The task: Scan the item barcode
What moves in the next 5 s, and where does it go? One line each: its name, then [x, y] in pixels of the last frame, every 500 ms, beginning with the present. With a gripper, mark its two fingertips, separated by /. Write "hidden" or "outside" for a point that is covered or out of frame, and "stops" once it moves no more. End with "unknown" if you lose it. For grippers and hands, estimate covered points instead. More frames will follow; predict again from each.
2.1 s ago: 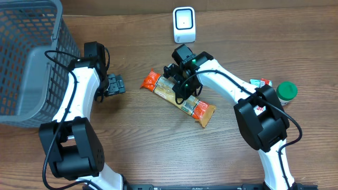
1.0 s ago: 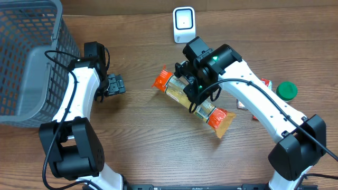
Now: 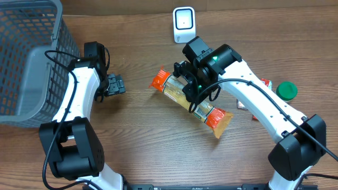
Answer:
orange-ended spaghetti packet: [191, 102] [182, 56] [192, 4] [185, 0] [184, 0] [183, 0] [184, 3] [200, 22] [239, 65] [231, 85] [231, 91]
robot's right gripper: [190, 100]/[192, 98] [184, 58]/[187, 56] [194, 3]/outside [176, 4]/[178, 2] outside [176, 3]/[178, 1] [180, 3]/[182, 2] [196, 17]/[198, 15] [243, 64]/[246, 65] [232, 80]/[239, 81] [226, 76]/[248, 78]

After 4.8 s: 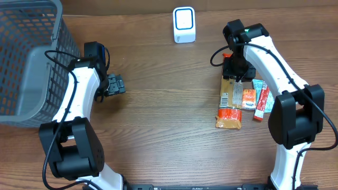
robot's left gripper: [94, 98]/[119, 92] [94, 98]/[119, 92] [94, 98]/[119, 92] [94, 98]/[119, 92] [94, 98]/[119, 91] [94, 98]/[119, 92] [94, 98]/[119, 92] [94, 98]/[119, 92] [94, 98]/[119, 92] [94, 98]/[119, 92] [83, 88]/[110, 80]
robot's right gripper: [230, 80]/[242, 81] [225, 70]/[252, 74] [224, 70]/[252, 73] [242, 53]/[274, 60] [312, 92]/outside [316, 121]/outside [295, 104]/[329, 100] [269, 101]/[296, 101] [263, 105]/[289, 107] stops

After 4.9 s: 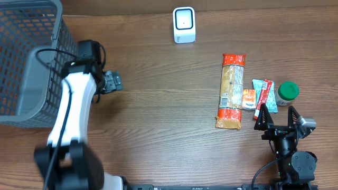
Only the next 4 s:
robot's left gripper: [90, 94]/[115, 86] [43, 109]/[80, 94] [53, 145]/[89, 131] [55, 114]/[92, 112] [89, 107]/[116, 103] [98, 115]/[124, 110] stops

